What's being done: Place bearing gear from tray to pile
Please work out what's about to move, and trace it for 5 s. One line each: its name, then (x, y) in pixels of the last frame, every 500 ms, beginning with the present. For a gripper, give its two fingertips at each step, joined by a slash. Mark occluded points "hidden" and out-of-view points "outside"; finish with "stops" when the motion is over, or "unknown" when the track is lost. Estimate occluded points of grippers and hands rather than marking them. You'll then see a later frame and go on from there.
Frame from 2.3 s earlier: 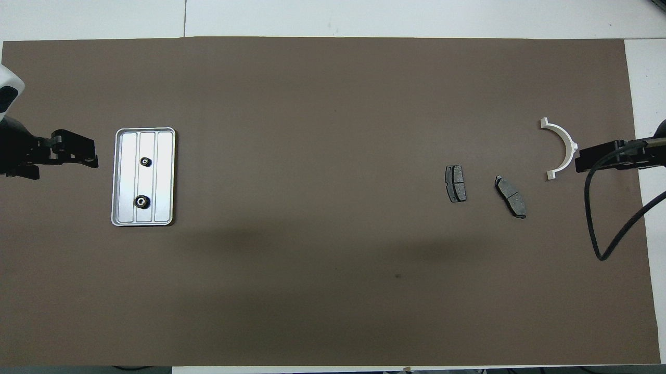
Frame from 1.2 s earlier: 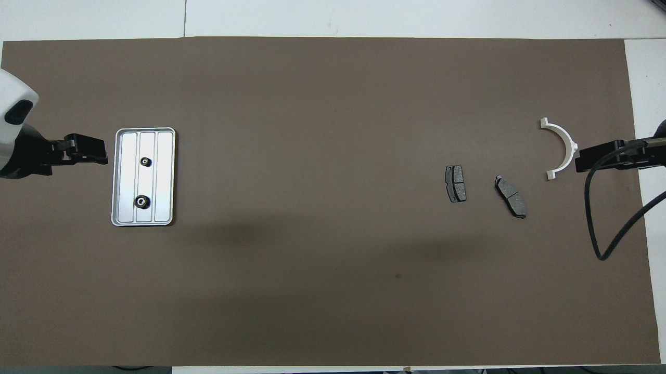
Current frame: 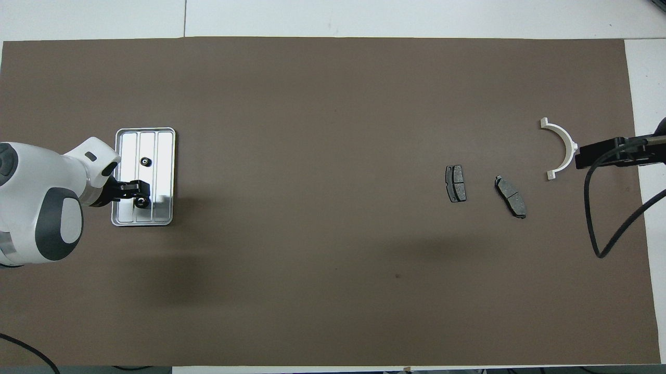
larger black bearing gear: (142, 202) (142, 202) (142, 202) (142, 200) (178, 188) (267, 167) hidden hidden (308, 189) stops
robot's left gripper: (144, 192)/(117, 195) (150, 197)/(128, 200) (151, 199)/(129, 202) (148, 197)/(134, 199) (198, 168)/(184, 174) (299, 173)/(286, 181) (314, 178)/(303, 185) (314, 183)/(301, 192) (293, 162)/(263, 184) (189, 154)/(154, 165) (166, 161)/(142, 165)
robot's right gripper: (640, 158)/(581, 161) (640, 154)/(582, 157) (641, 154)/(582, 157) (633, 154)/(574, 158) (626, 154)/(567, 159) (626, 154)/(567, 159) (612, 157)/(554, 160) (607, 158)/(548, 162) (580, 166)/(522, 164) (483, 179)/(431, 168) (382, 189)/(344, 171)

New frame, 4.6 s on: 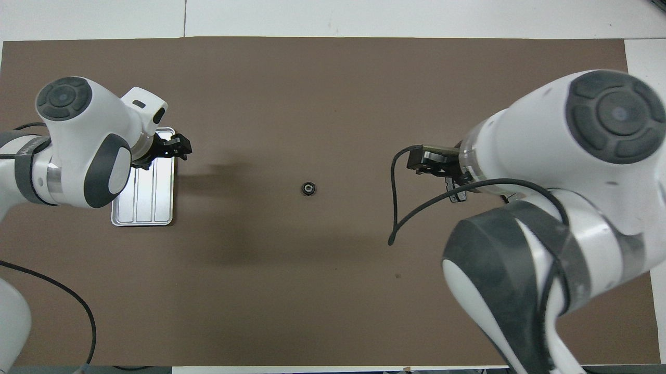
smaller black bearing gear: hidden hidden (146, 162) (146, 162) (146, 162) (146, 162) (145, 161) (141, 158) (146, 156) (208, 157) hidden
robot's left gripper: (181, 155)/(146, 164) (164, 161)/(141, 164) (158, 158)/(139, 161) (153, 158)/(133, 161) (154, 157)/(135, 160) (152, 158)/(140, 160) (147, 160)/(138, 162) (137, 158)/(127, 160) (142, 159)/(132, 161) (195, 159)/(185, 163) (286, 176)/(277, 180)
robot's right gripper: (470, 180)/(420, 168) (376, 188)/(338, 170) (338, 182)/(306, 165) (325, 189)/(293, 172) (323, 190)/(292, 174) (324, 197)/(293, 181) (319, 194)/(297, 182) (314, 190)/(301, 183) (319, 186)/(307, 180) (389, 151)/(374, 147) (503, 117)/(485, 119)

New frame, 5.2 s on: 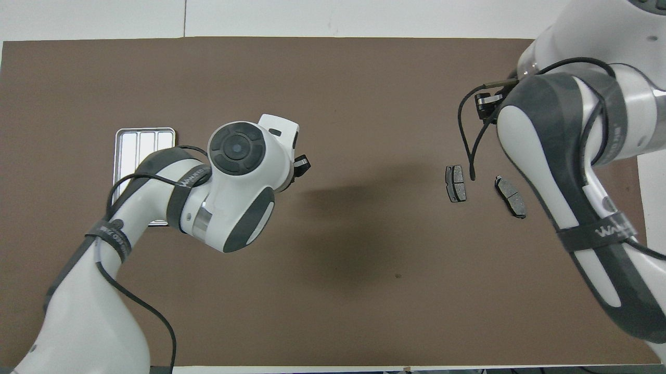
robot's left gripper: (314, 184)/(305, 189) (313, 183)/(305, 188) (311, 186)/(303, 190) (300, 167)/(272, 184) (154, 150)/(108, 174) (101, 167)/(48, 184) (101, 166)/(48, 180) (101, 161)/(48, 176) (105, 165)/(53, 179) (109, 166)/(56, 179) (102, 165)/(48, 179)
robot's right gripper: (524, 111)/(507, 114) (497, 118)/(483, 121) (498, 122)/(485, 124) (496, 124)/(483, 127) (501, 123)/(471, 128) (470, 138)/(429, 135) (385, 177)/(346, 161) (330, 202)/(295, 183) (325, 192)/(293, 175) (327, 190)/(296, 174) (326, 194)/(299, 180)

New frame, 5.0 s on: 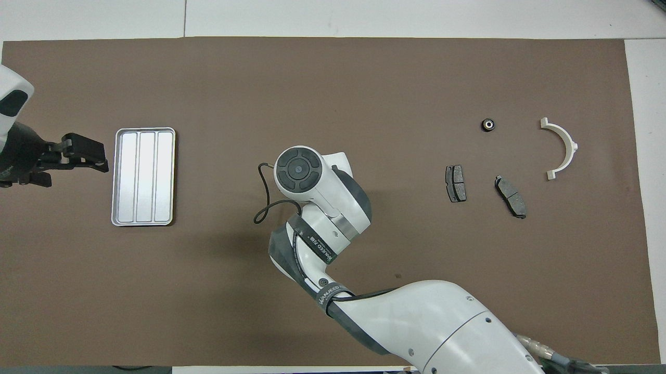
robot's right gripper: (326, 194)/(300, 181) (319, 191)/(306, 185) (316, 190)/(308, 186) (356, 158)/(347, 154) (464, 117)/(453, 118) (535, 105)/(525, 107) (535, 112)/(525, 114) (521, 115)/(512, 117) (518, 115)/(510, 117) (526, 112)/(503, 118) (544, 99)/(505, 109)

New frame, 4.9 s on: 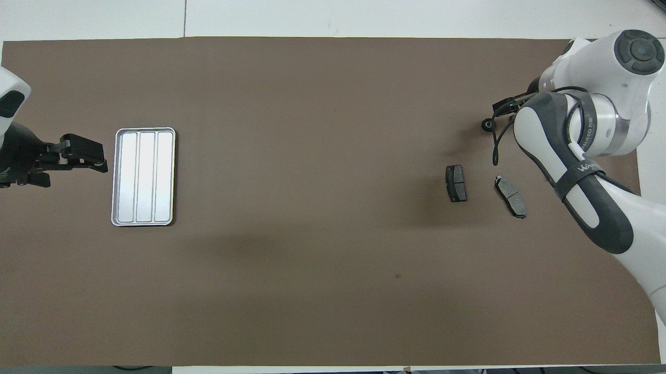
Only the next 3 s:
robot's right gripper: (536, 102)/(500, 111) (580, 94)/(533, 108) (624, 120)/(568, 136) (652, 166)/(590, 171) (644, 164)/(583, 169) (635, 161)/(575, 165) (636, 162)/(576, 165)

